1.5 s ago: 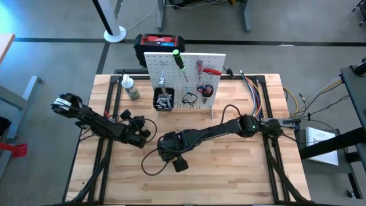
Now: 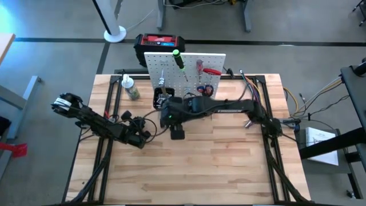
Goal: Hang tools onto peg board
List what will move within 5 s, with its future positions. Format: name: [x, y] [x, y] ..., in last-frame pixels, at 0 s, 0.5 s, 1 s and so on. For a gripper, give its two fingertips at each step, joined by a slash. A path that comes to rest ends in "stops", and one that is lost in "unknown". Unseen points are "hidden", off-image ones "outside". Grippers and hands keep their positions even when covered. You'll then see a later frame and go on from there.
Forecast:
robot's left gripper: [144, 119]/[144, 119] [147, 120]/[147, 120] [147, 121]/[147, 121] [148, 122]/[148, 122] [148, 122]/[148, 122] [146, 119]/[146, 119] [144, 112]/[147, 115] [155, 116]/[158, 123] [161, 120]/[163, 127] [151, 123]/[153, 130] [142, 118]/[142, 118]
robot's right gripper: [169, 125]/[168, 117] [165, 116]/[165, 107] [164, 113]/[164, 105] [165, 118]/[164, 107] [166, 120]/[166, 105] [176, 129]/[177, 116] [168, 136]/[170, 128] [174, 133]/[177, 127] [179, 135]/[182, 129] [199, 129]/[202, 126] [214, 114]/[214, 114]

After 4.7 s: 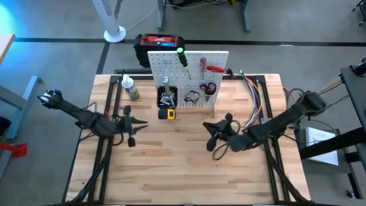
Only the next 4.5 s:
robot's left gripper: [149, 123]/[149, 125] [139, 116]/[139, 116] [138, 120]/[138, 120] [141, 123]/[141, 123] [142, 122]/[142, 122] [144, 123]/[144, 123] [144, 128]/[144, 128] stops
robot's right gripper: [203, 124]/[203, 124] [221, 111]/[221, 111] [235, 114]/[235, 114] [227, 117]/[227, 117] [235, 118]/[235, 118] [235, 119]/[235, 119] [234, 126]/[234, 126] stops

